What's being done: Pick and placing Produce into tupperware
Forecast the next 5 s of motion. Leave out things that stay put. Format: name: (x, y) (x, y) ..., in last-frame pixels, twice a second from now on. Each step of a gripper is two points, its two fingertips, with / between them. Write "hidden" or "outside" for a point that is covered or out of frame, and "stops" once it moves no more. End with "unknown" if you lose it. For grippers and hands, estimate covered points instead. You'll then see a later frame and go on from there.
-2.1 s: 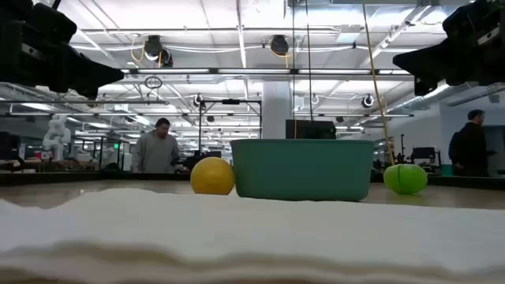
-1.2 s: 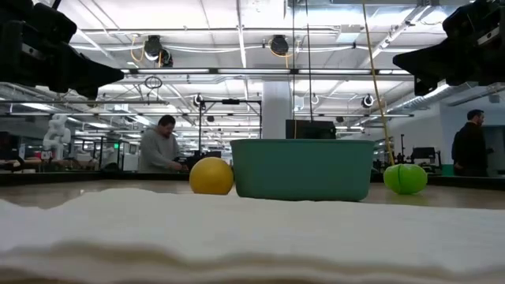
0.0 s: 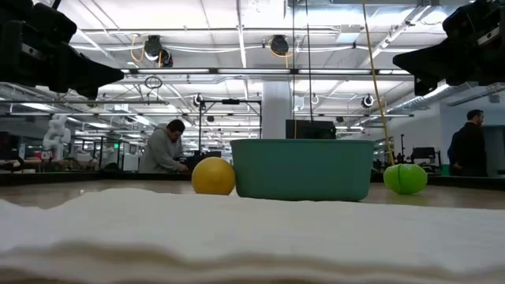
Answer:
robot's left gripper: (122, 76)/(121, 75) (122, 76)/(121, 75) (122, 76)/(121, 75) (122, 76)/(121, 75) (122, 76)/(121, 75) (123, 68)/(122, 67) (124, 60)/(123, 58) (124, 54)/(123, 52) (123, 33)/(122, 31) (134, 8)/(133, 6) outside

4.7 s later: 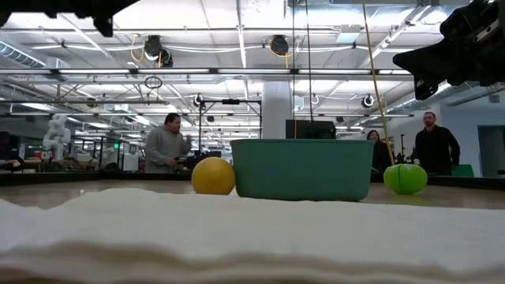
robot's left gripper: outside outside outside outside (243, 2)/outside (230, 30)/(230, 28) (207, 39)/(206, 36) (206, 33)/(205, 30) (204, 38)/(197, 12) (204, 52)/(196, 19) (215, 103)/(210, 88)

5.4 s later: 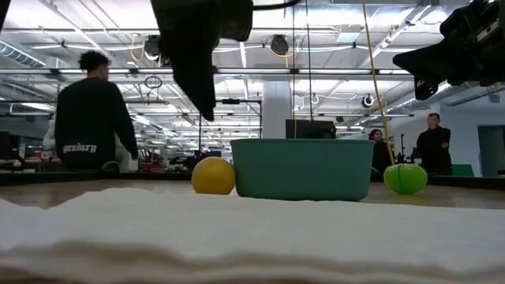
yellow lemon: (213, 177) (213, 177) (213, 177) (213, 177) (213, 177) (214, 177) (215, 177) (208, 176) (200, 176) stops
robot's left gripper: (211, 120)/(210, 108) (209, 144)/(205, 132) (214, 158)/(209, 147) (215, 173)/(212, 166) (219, 172)/(214, 167) (224, 172)/(215, 165) (223, 199)/(211, 202) (220, 197)/(211, 198) (215, 162)/(202, 157) (209, 142)/(199, 136) (214, 143)/(199, 135)

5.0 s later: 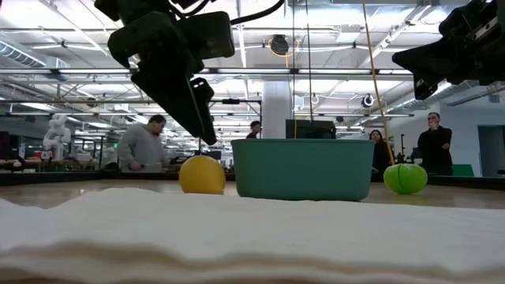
yellow lemon: (202, 176) (187, 176) (189, 176) (201, 176) (208, 177) (217, 177) stops
robot's left gripper: (214, 143)/(199, 135) (210, 145)/(192, 133) (208, 146)/(191, 133) (218, 137)/(202, 127) (212, 141)/(212, 126) (206, 144)/(204, 130) (204, 143)/(180, 139) (218, 137)/(218, 120) (219, 149)/(221, 140) (219, 164)/(220, 162) (222, 180)/(221, 182)

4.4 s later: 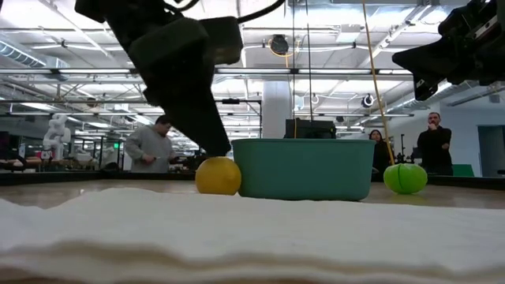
yellow lemon: (219, 177) (219, 177) (220, 177) (216, 177) (210, 159) (207, 100) (204, 63) (200, 46) (203, 38) (218, 28) (240, 23)
robot's left gripper: (223, 159)/(225, 154) (225, 176)/(226, 176) (226, 194)/(222, 200) (224, 195)/(219, 199) (217, 183)/(209, 186) (215, 118)/(207, 111) (216, 81)/(209, 71) (208, 56)/(201, 44) (211, 59)/(207, 47) (230, 48)/(228, 32) (246, 33)/(246, 16)

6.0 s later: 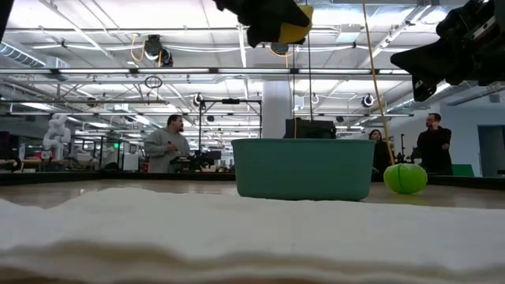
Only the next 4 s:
yellow lemon: (293, 24) (288, 40) (281, 61) (278, 81) (290, 89) (261, 102) (279, 69) (276, 73) (280, 93)
robot's left gripper: (304, 39)/(308, 24) (296, 54)/(298, 40) (287, 84)/(289, 73) (278, 94)/(280, 75) (298, 106)/(300, 87) (269, 121)/(259, 104) (289, 87)/(280, 72) (288, 91)/(271, 80) (290, 118)/(270, 105)

